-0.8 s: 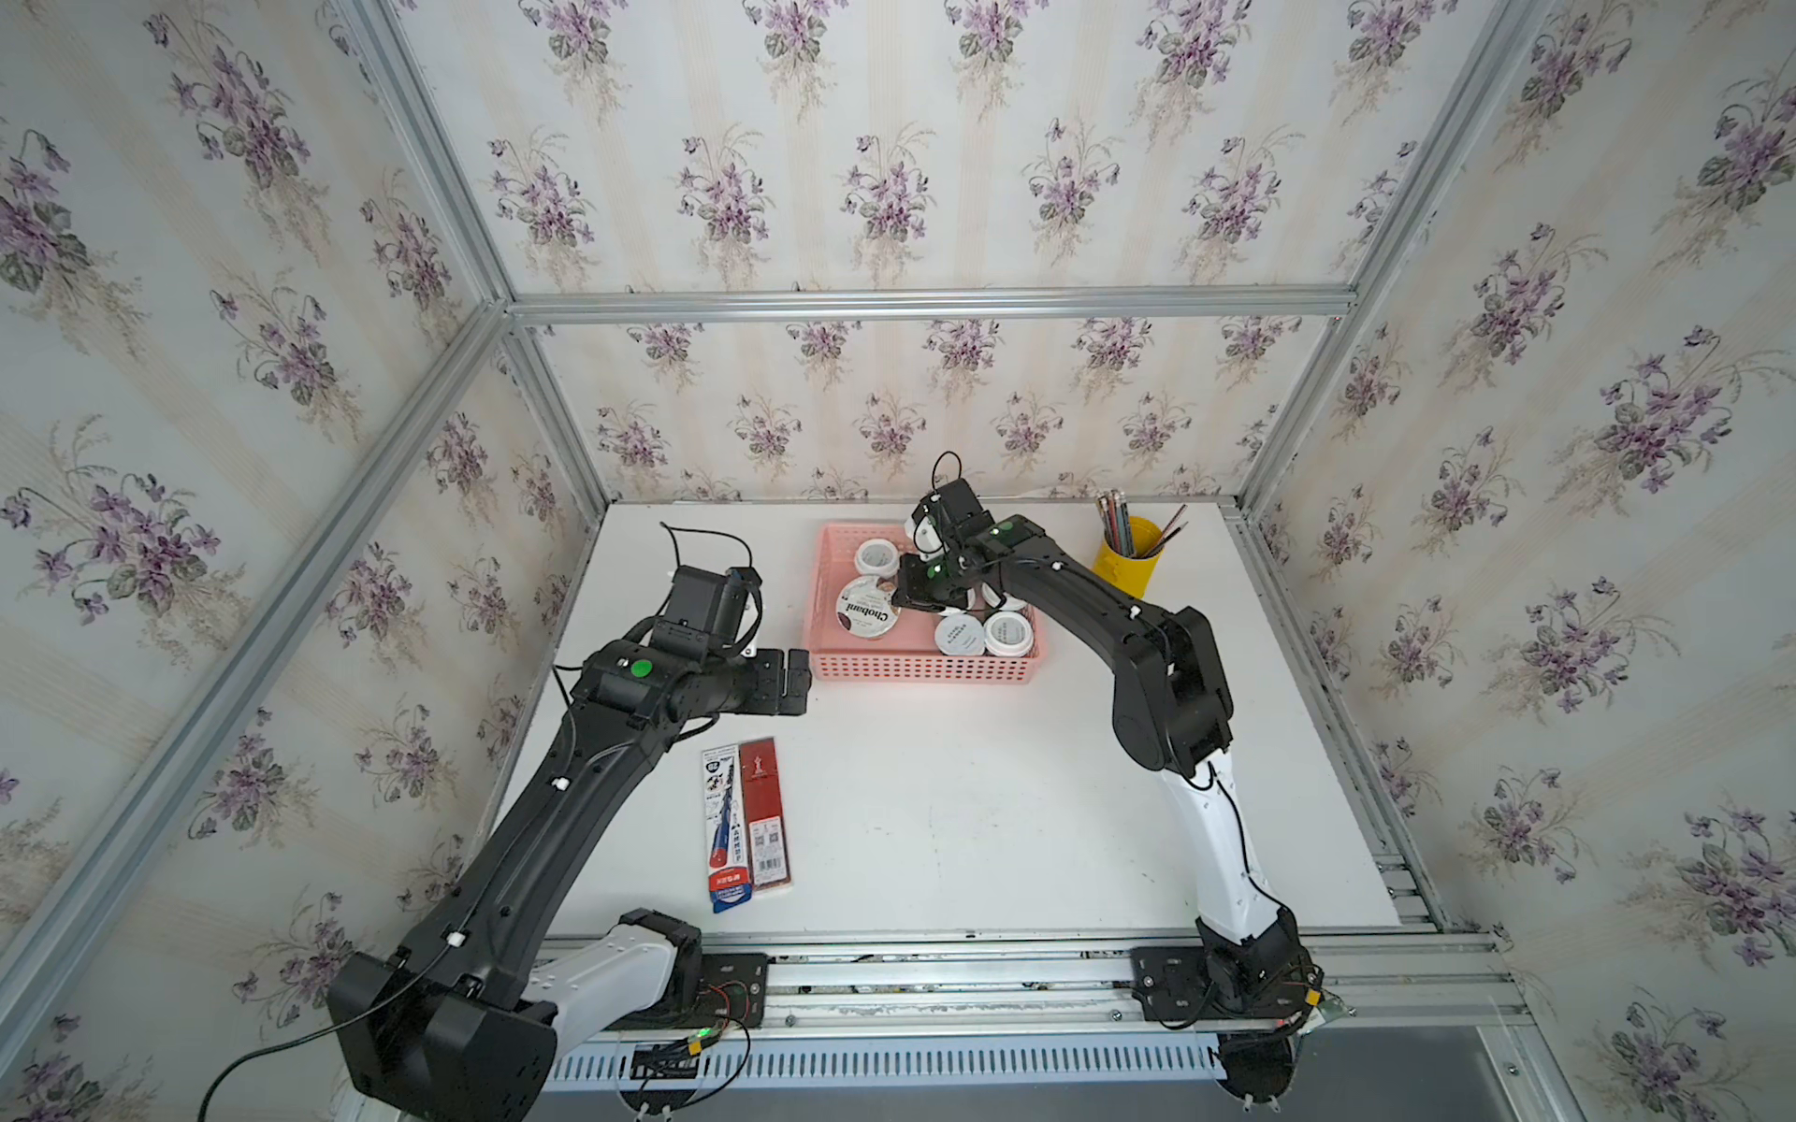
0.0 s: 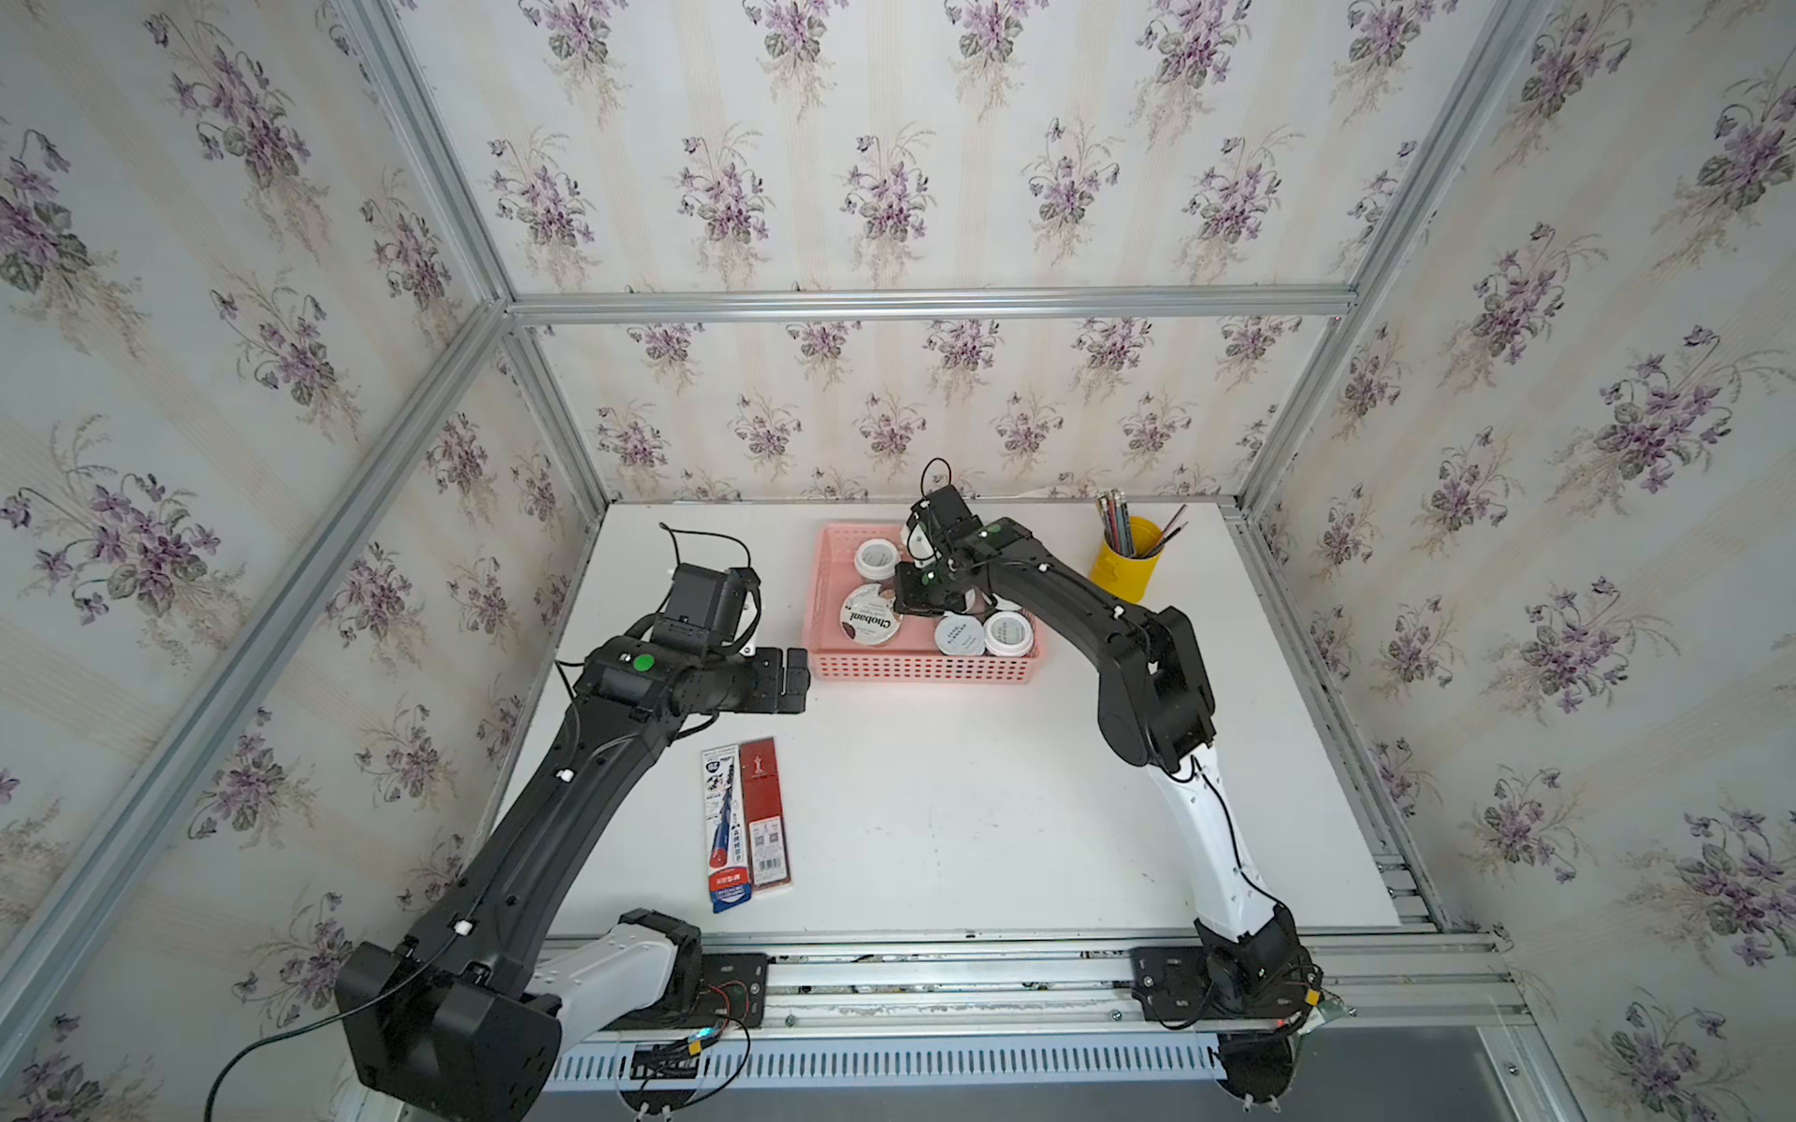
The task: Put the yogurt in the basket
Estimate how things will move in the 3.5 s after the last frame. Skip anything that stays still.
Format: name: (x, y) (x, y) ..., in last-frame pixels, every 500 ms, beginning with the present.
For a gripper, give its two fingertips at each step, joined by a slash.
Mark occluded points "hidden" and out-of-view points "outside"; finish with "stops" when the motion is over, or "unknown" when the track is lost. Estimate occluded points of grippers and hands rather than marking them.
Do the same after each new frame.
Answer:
robot's left gripper: (733, 679)/(807, 680) (731, 679)/(805, 678) (724, 671)/(799, 671) (723, 671)/(796, 672) (700, 670)/(772, 673) (683, 658)/(751, 663) stops
robot's right gripper: (896, 607)/(899, 607) (892, 602)/(907, 603) (888, 584)/(913, 581) (1035, 596)/(1109, 592) (1178, 605)/(1259, 630) (1176, 678)/(1248, 703) (1164, 634)/(1232, 650) (1145, 630)/(1214, 639)

